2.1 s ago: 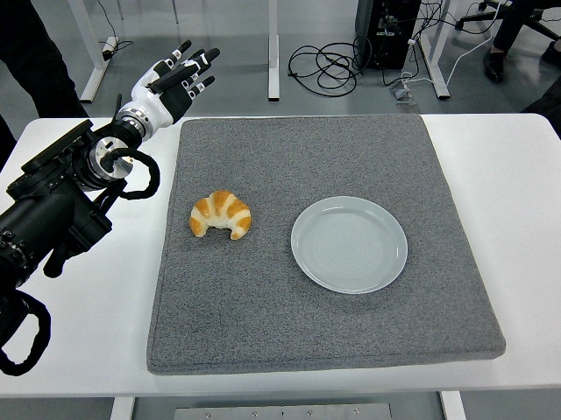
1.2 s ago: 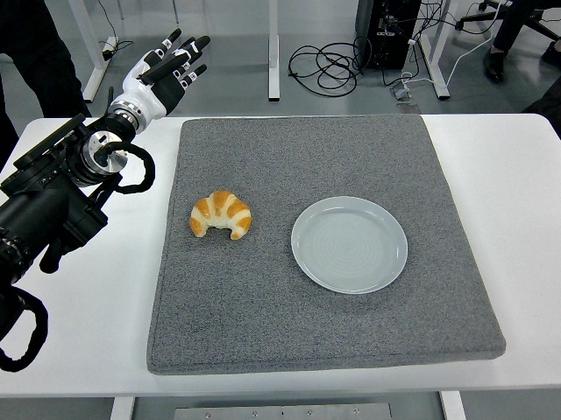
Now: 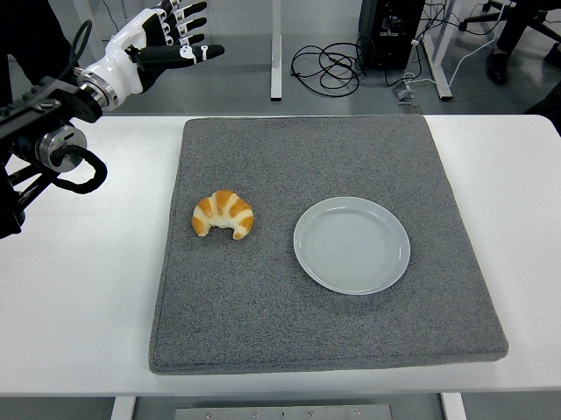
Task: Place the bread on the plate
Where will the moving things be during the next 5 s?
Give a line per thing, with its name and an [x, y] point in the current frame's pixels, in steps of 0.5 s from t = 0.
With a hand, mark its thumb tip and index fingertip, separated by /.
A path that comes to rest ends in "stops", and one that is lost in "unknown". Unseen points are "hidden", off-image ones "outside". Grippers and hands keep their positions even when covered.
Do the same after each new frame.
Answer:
croissant: [221, 214] [221, 214] [221, 214] [221, 214] [221, 214] [221, 214] [221, 214] [221, 210] [222, 203] [220, 118] [219, 64]
white and black robot hand: [223, 50]/[193, 0] [232, 127]/[241, 39] [207, 191]/[239, 114] [214, 225]/[253, 154] [214, 243]/[257, 177] [216, 236]/[257, 171] [221, 234]/[257, 171] [224, 229]/[254, 179] [226, 220]/[249, 191] [227, 136]/[250, 107] [225, 84]/[250, 52]

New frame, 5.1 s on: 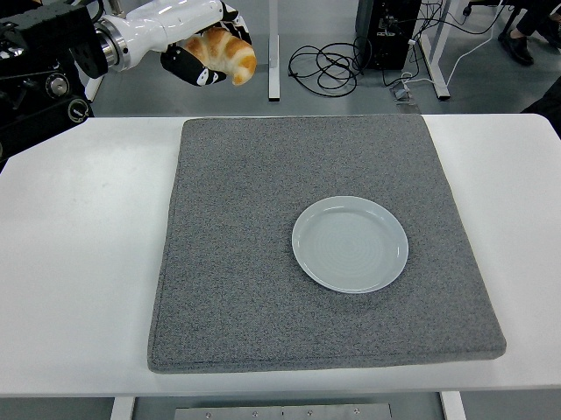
croissant: [218, 55] [271, 94] [360, 146] [376, 175] [354, 206] [340, 233] [335, 245] stops
white and black robot hand: [224, 76]/[250, 43] [274, 113]/[302, 82] [358, 162]/[391, 135] [372, 189]/[407, 166] [352, 220]/[384, 197] [338, 244]/[369, 225] [334, 256]/[365, 238] [331, 261]/[374, 228] [343, 251]/[409, 198] [369, 205]/[437, 138] [365, 130]/[405, 40]

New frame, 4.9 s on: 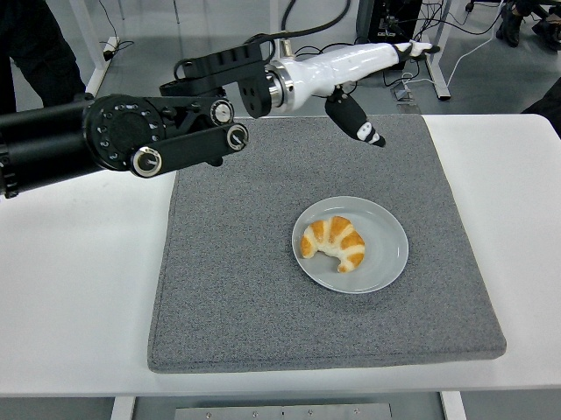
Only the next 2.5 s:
white and black robot hand: [384, 144]/[438, 49] [295, 76]/[282, 8] [241, 65]/[199, 18] [225, 20]/[184, 2] [233, 38]/[195, 26] [232, 40]/[196, 31]

